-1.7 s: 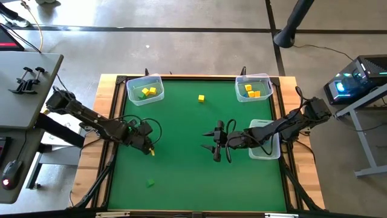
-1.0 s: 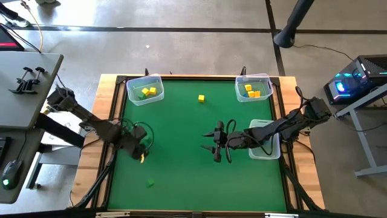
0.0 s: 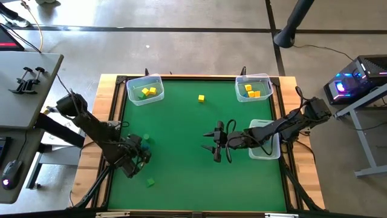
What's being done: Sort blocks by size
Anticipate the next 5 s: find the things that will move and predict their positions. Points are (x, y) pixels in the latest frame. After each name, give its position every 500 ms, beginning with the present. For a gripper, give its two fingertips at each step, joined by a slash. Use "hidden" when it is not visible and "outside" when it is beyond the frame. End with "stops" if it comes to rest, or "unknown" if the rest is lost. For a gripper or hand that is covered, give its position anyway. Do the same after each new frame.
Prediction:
blue cube: (145, 147) (144, 150) (144, 152) hidden hidden hidden hidden (149, 96) stops
yellow cube: (201, 99) (201, 99) (201, 99) (201, 99) (201, 99) (201, 99) (201, 99) (201, 99) (201, 99) (198, 103) (181, 103)
robot's left gripper: (142, 145)/(148, 148) (142, 146)/(147, 149) (151, 150)/(153, 153) (153, 107)/(156, 110) (149, 88)/(152, 90) (150, 90)/(154, 93) (149, 85)/(155, 89) (169, 107)/(172, 113) (173, 122)/(175, 129) (173, 123)/(175, 130) (170, 112)/(171, 120)
robot's right gripper: (201, 146)/(202, 136) (201, 146)/(202, 136) (201, 146)/(202, 136) (201, 145)/(202, 136) (201, 145)/(202, 136) (201, 145)/(202, 136) (201, 145)/(202, 136) (202, 139)/(204, 130) (196, 104)/(200, 97) (199, 105)/(201, 99) (180, 106)/(181, 102)

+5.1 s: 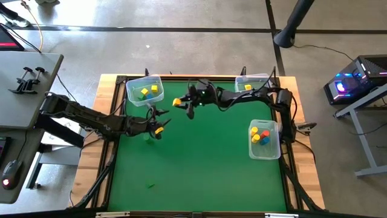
yellow cube: (177, 102) (174, 103) (172, 104) (173, 105) (170, 105) (162, 98) (155, 91) (155, 92) (160, 93) stops
robot's left gripper: (170, 111)/(171, 119) (170, 101)/(172, 109) (174, 99)/(176, 106) (175, 103)/(176, 107) (173, 104)/(175, 109) (161, 96)/(163, 99) (149, 93)/(152, 95) (149, 93)/(154, 97) (150, 88)/(155, 93) (154, 119)/(157, 126) (148, 144)/(150, 152)
robot's right gripper: (177, 106)/(177, 102) (172, 108)/(172, 103) (172, 108)/(172, 104) (172, 109)/(172, 102) (173, 105)/(174, 97) (179, 112)/(180, 104) (205, 130)/(207, 121) (221, 135)/(226, 127) (230, 131)/(236, 124) (199, 153)/(198, 143) (171, 166)/(167, 157)

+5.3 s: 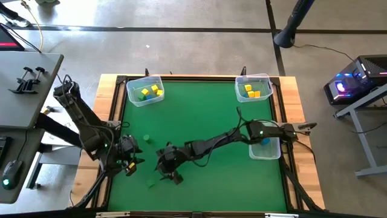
robot's left gripper: (143, 152)/(145, 160) (142, 155)/(143, 163) (142, 154)/(144, 162) (142, 154)/(144, 162) (139, 192)/(138, 198) (149, 185)/(149, 187) (152, 181)/(152, 182) (147, 181)/(147, 182) (162, 174)/(162, 175) (165, 164)/(165, 165) (165, 150)/(165, 150)
robot's right gripper: (161, 179)/(156, 171) (152, 186)/(148, 177) (154, 188)/(149, 180) (153, 185)/(150, 178) (153, 184)/(150, 178) (152, 184)/(150, 177) (154, 181)/(152, 176) (163, 170)/(161, 165) (193, 131)/(192, 126) (220, 99)/(222, 94) (245, 87)/(249, 85)

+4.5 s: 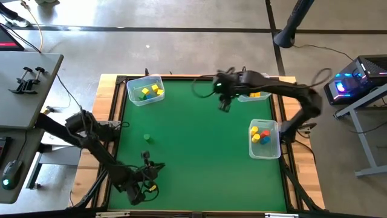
green cylinder: (147, 139) (147, 139) (147, 139) (147, 139) hidden hidden hidden hidden hidden (176, 146) (197, 139)
robot's left gripper: (165, 164)/(165, 165) (165, 150)/(165, 150) (167, 151)/(167, 151) (167, 158)/(167, 158) (154, 140)/(154, 141) (139, 132)/(146, 139) (143, 133)/(150, 140) (150, 136)/(153, 139) (169, 139)/(170, 143) (175, 141)/(176, 146) (177, 144)/(177, 149)
robot's right gripper: (220, 99)/(222, 94) (245, 87)/(249, 85) (248, 89)/(253, 87) (242, 86)/(248, 83) (223, 105)/(227, 99) (216, 137)/(219, 130) (216, 141)/(219, 134) (214, 140)/(217, 133) (187, 154)/(188, 146) (181, 151)/(180, 141) (175, 154)/(175, 147)

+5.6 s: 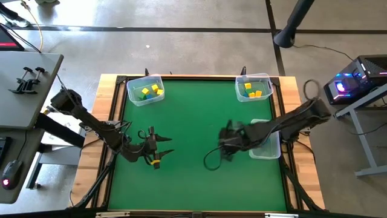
green cylinder: (239, 127) hidden hidden hidden hidden (264, 150) stops
robot's left gripper: (172, 140)/(174, 149) (172, 140)/(173, 150) (172, 140)/(173, 150) (172, 140)/(173, 150) (176, 143)/(176, 153) (182, 125)/(182, 134) (168, 108)/(169, 116) (155, 108)/(156, 115) (150, 110)/(150, 117) (150, 113)/(151, 120) (151, 115)/(151, 123)
robot's right gripper: (220, 144)/(222, 139) (256, 147)/(259, 143) (266, 153)/(269, 149) (265, 153)/(269, 147) (242, 142)/(244, 135) (233, 137)/(232, 128) (242, 128)/(241, 119) (243, 138)/(241, 130) (245, 136)/(244, 128) (243, 133)/(243, 125) (242, 128)/(242, 121)

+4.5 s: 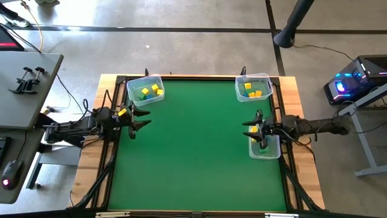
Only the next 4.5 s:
robot's left gripper: (150, 113)/(151, 120) (151, 115)/(151, 123) (151, 115)/(152, 122) (153, 116)/(153, 124) (153, 117)/(153, 125) (153, 120)/(153, 128) stops

